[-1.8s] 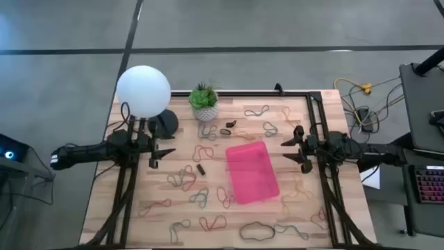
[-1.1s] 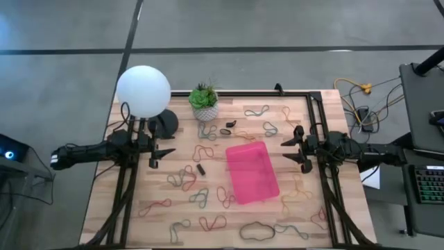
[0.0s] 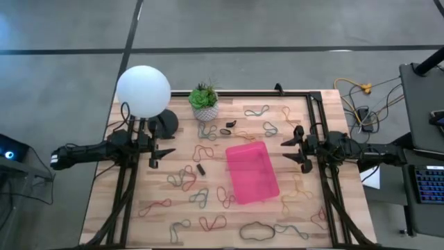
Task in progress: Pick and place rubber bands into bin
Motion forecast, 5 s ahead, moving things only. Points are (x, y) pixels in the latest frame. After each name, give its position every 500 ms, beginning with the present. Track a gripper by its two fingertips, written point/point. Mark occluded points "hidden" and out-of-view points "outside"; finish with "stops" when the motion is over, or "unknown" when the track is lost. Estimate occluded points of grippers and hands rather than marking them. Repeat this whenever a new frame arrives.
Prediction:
yellow rubber band: (291, 117) (291, 117) (291, 117) hidden hidden hidden (291, 117) (291, 117) (291, 117) (290, 120) (284, 128)
robot's right gripper: (281, 154)/(280, 146) (287, 138)/(283, 136) (291, 110)/(289, 111) (293, 123)/(301, 123) (287, 127)/(294, 125) (287, 126)/(294, 123) (284, 120)/(291, 117) (284, 123)/(289, 120) (285, 125)/(285, 124) (285, 124)/(285, 124) (273, 135)/(273, 135)

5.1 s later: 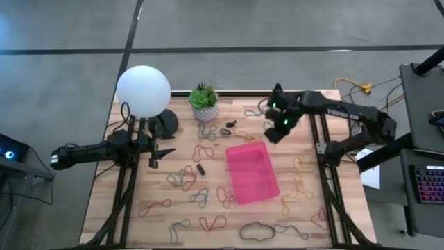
yellow rubber band: (283, 129) hidden hidden (258, 165) stops
robot's left gripper: (178, 140)/(178, 150) (178, 140)/(178, 150) (175, 137)/(173, 146) (163, 126)/(158, 134) (181, 164)/(176, 172) (168, 187)/(166, 190) (157, 215)/(157, 216) (169, 233)/(169, 233) (166, 208)/(166, 213) (161, 202)/(161, 211) (161, 200)/(161, 204)
robot's right gripper: (269, 143)/(269, 143) (256, 157)/(257, 155) (243, 158)/(247, 150) (238, 151)/(243, 143) (244, 152)/(249, 144) (246, 148)/(252, 139) (247, 146)/(251, 137) (247, 142)/(251, 132) (248, 139)/(252, 130) stops

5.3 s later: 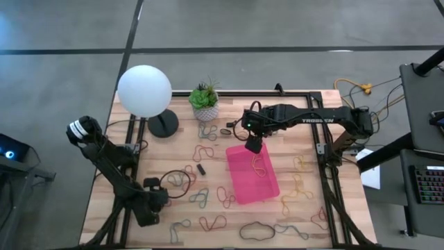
red rubber band: (155, 207) (158, 207) (170, 192) (194, 176) (223, 167) (244, 169) (255, 174) stops
robot's left gripper: (161, 201)/(161, 204) (162, 208)/(162, 208) (171, 189)/(171, 189) (193, 166)/(193, 166) (220, 161)/(220, 161) (253, 158)/(253, 158) (241, 161)/(242, 167) (207, 174)/(207, 182) (178, 187)/(181, 194) (176, 183)/(179, 189) (180, 183)/(182, 190)
robot's right gripper: (251, 138)/(256, 129) (250, 138)/(255, 129) (248, 139)/(253, 130) (241, 130)/(247, 122) (252, 127)/(259, 121) (263, 124)/(269, 116) (272, 126)/(278, 117) (264, 134)/(269, 124) (259, 137)/(262, 126) (257, 139)/(261, 129) (258, 141)/(262, 131)

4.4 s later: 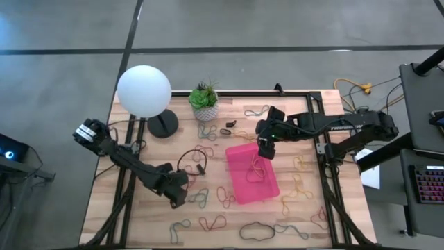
gray rubber band: hidden hidden hidden hidden (191, 177) (223, 163) (232, 167) (240, 171) stops
robot's left gripper: (177, 184)/(180, 190) (180, 183)/(182, 190) (180, 185)/(180, 187) (178, 190)/(178, 190) (192, 180)/(192, 180) (233, 152)/(233, 152) (246, 158)/(246, 158) (223, 164)/(224, 172) (197, 177)/(197, 185) (187, 203)/(188, 211) (177, 224)/(179, 232)
robot's right gripper: (257, 139)/(260, 129) (258, 140)/(261, 130) (260, 142)/(263, 132) (258, 141)/(262, 131) (255, 140)/(259, 131) (260, 133)/(265, 124) (274, 130)/(280, 122) (272, 134)/(277, 125) (268, 139)/(271, 129) (264, 142)/(267, 132) (258, 142)/(261, 132)

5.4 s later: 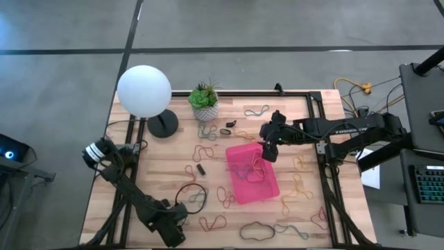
gray rubber band: (178, 230) (178, 230) (178, 230) (178, 230) (182, 224) (200, 199) (218, 175) (238, 161) (241, 175) stops
robot's left gripper: (175, 223)/(178, 231) (179, 222)/(183, 230) (173, 217)/(177, 225) (174, 219)/(178, 226) (175, 220)/(176, 222) (187, 223)/(187, 223) (213, 175)/(213, 175) (245, 153)/(245, 153) (242, 158)/(243, 163) (209, 181)/(210, 185) (194, 196)/(195, 200)
robot's right gripper: (258, 142)/(261, 132) (258, 142)/(260, 132) (257, 142)/(260, 132) (258, 143)/(261, 133) (256, 139)/(259, 129) (255, 139)/(258, 129) (258, 136)/(262, 126) (275, 133)/(280, 124) (274, 136)/(279, 127) (272, 140)/(276, 130) (298, 166)/(298, 155)

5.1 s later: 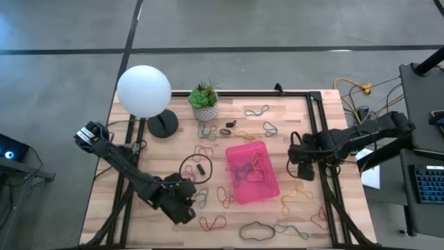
yellow rubber band: hidden (302, 163) (302, 163) (302, 163) (302, 163) (293, 164) (273, 166) (252, 169) (240, 170) stops
robot's left gripper: (193, 197)/(194, 201) (187, 202)/(189, 206) (185, 200)/(186, 203) (185, 198)/(186, 202) (185, 197)/(186, 200) (185, 196)/(186, 200) (185, 197)/(187, 200) (186, 197)/(188, 200) (185, 195)/(187, 199) (189, 180)/(190, 184) (191, 175)/(190, 179)
robot's right gripper: (300, 166)/(302, 156) (294, 159)/(302, 154) (302, 169)/(306, 161) (299, 168)/(304, 162) (300, 166)/(302, 164) (290, 165)/(290, 165) (260, 152)/(260, 152) (249, 156)/(252, 148) (265, 137)/(271, 131) stops

